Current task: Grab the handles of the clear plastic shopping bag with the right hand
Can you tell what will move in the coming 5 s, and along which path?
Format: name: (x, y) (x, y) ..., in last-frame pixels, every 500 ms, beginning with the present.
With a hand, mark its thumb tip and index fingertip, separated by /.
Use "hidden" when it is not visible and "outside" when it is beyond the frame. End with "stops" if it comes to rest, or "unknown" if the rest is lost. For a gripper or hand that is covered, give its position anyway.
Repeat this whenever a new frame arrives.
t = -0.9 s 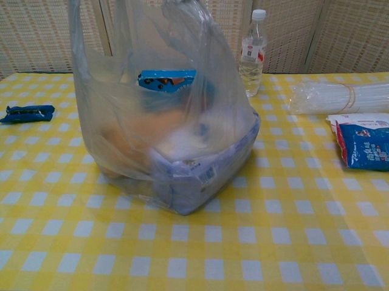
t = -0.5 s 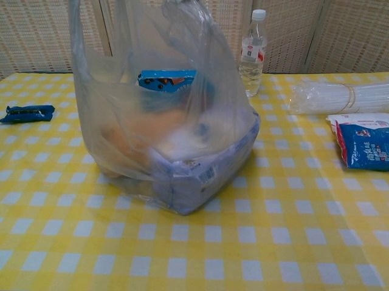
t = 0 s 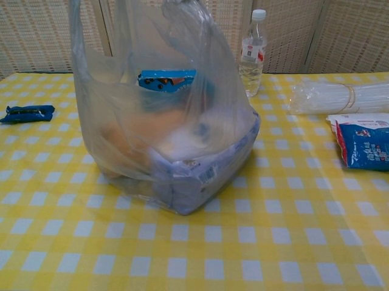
black five-fingered robot hand: outside (363, 108)/(305, 9) (298, 102)/(245, 6) (254, 108)/(200, 14) (220, 107)/(168, 13) (189, 99)/(142, 8) (159, 89)/(117, 1) (123, 73)/(96, 1) (90, 56)/(71, 1) (67, 8)/(59, 13) (80, 0)/(71, 0)

